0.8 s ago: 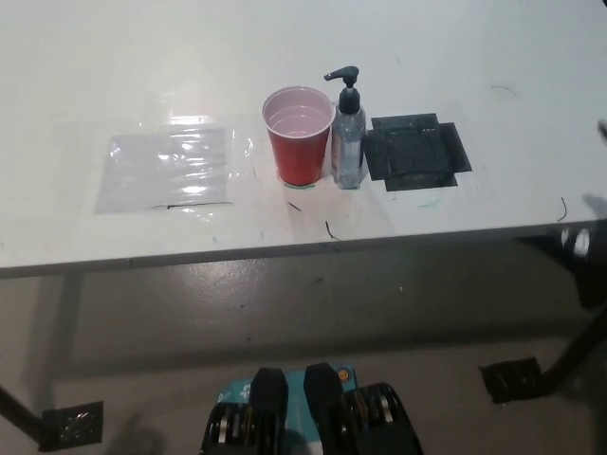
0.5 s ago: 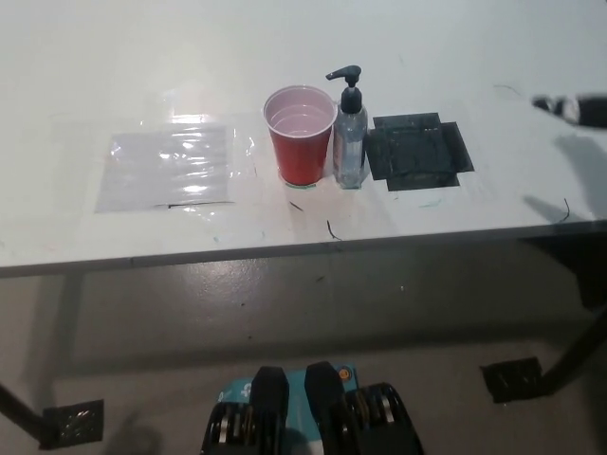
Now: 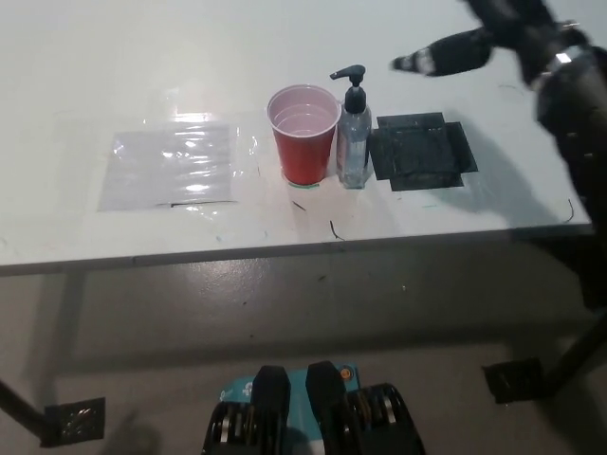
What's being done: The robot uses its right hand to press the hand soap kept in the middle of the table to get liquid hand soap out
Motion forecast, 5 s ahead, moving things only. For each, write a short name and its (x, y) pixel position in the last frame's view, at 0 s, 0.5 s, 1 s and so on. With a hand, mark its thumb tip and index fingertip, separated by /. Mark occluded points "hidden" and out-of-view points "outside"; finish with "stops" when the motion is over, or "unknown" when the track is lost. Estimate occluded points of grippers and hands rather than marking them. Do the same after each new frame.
right black robot hand: (392, 64)/(379, 0) (340, 126)/(287, 8) (350, 147)/(298, 40) (344, 171)/(297, 69) (336, 178)/(291, 79) (361, 180)/(307, 89) (370, 183)/(316, 91) (354, 185)/(311, 86) (350, 183)/(313, 84) stops

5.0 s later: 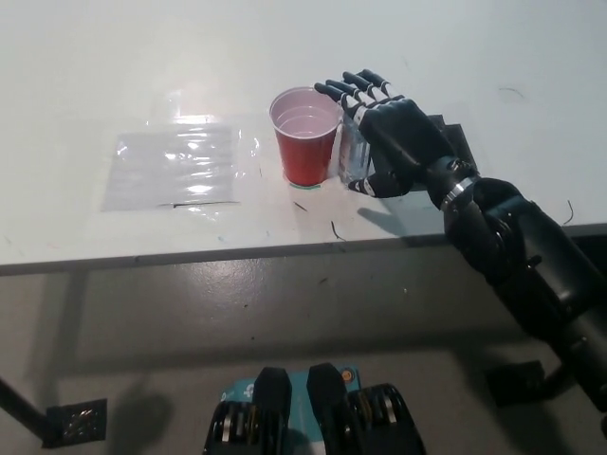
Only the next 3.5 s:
right black robot hand: (348, 186)/(314, 86) (369, 175)/(326, 74) (358, 65)/(327, 0) (410, 1)/(403, 0) (462, 93)/(468, 17) (506, 185)/(526, 52) (519, 262)/(557, 148) (537, 285)/(587, 181)

